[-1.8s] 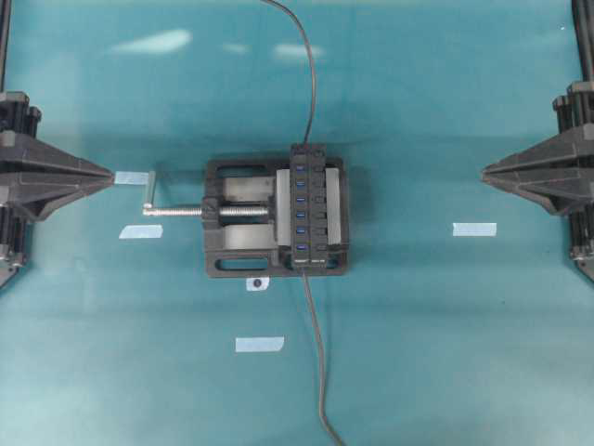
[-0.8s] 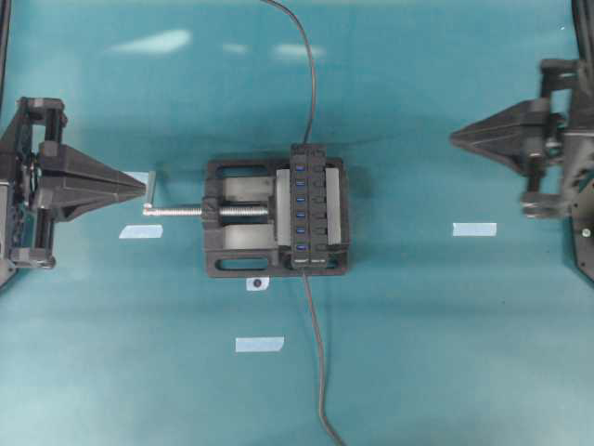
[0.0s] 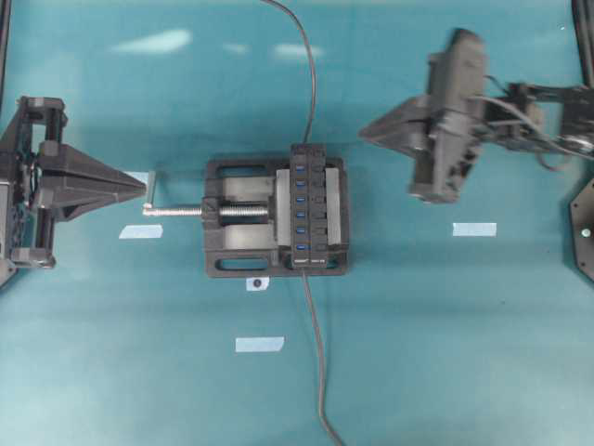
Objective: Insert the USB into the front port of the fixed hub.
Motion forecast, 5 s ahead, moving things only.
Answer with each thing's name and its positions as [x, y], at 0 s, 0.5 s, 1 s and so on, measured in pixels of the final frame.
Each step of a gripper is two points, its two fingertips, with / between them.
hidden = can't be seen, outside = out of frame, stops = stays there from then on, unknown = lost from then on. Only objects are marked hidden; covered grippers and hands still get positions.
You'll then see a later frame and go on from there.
right gripper: [359, 131]/[359, 136] [328, 129]/[328, 134] [321, 129]/[322, 151] [312, 133]/[312, 171] [304, 136]/[303, 173] [300, 136]/[299, 168] [297, 137]/[296, 168] [297, 140]/[296, 168] [298, 143]/[297, 161] [298, 146]/[298, 155] [295, 147]/[295, 156]

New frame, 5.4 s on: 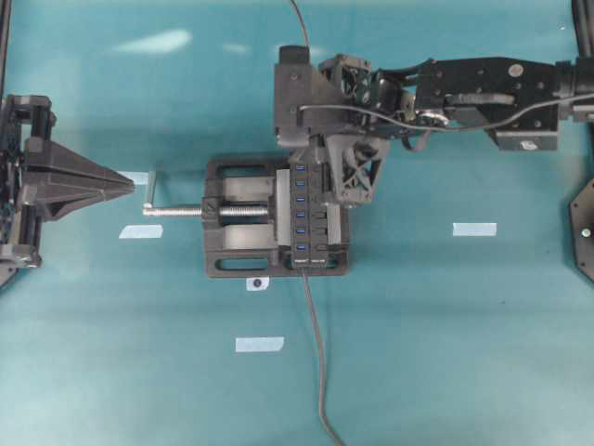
black USB plug with cable: [299, 150] [300, 172] [304, 193] [306, 206] [305, 219] [303, 230] [301, 237] [300, 240] stops
right gripper: [292, 149]/[291, 158] [294, 172]/[294, 181] [301, 192]/[301, 201] [303, 206]/[303, 215] [303, 218]/[303, 228] [301, 228]/[301, 237] [298, 235]/[298, 244] [297, 238]/[297, 247] stops

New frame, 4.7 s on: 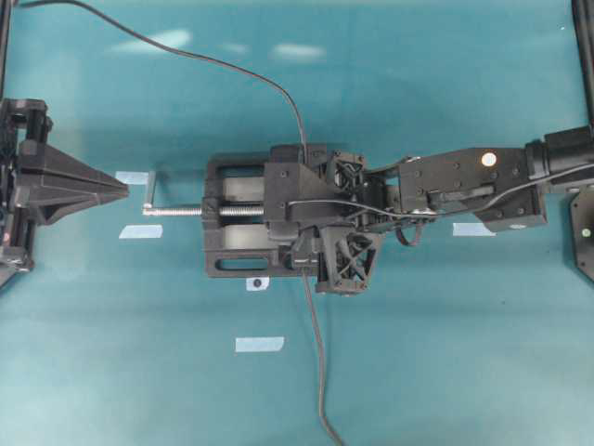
right gripper: [294, 240]/[294, 249] [297, 239]/[297, 249] [300, 239]/[300, 248] [302, 234]/[302, 249] [301, 229]/[301, 246] [300, 232]/[300, 247] [299, 238]/[299, 249] stops

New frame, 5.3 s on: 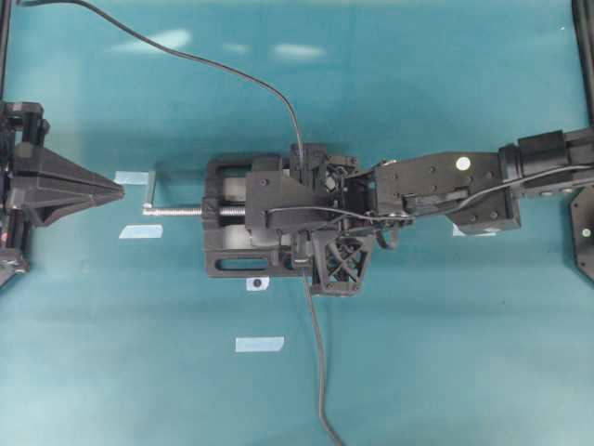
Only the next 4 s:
left gripper: [124, 190]/[124, 194] [121, 189]/[121, 193] [117, 187]/[117, 191] stops
right gripper: [295, 240]/[295, 249] [298, 228]/[298, 260] [299, 214]/[299, 256] [312, 214]/[311, 256] [330, 207]/[327, 248] [332, 206]/[330, 246] [346, 203]/[345, 243] [357, 201]/[355, 242] [358, 206]/[358, 246]

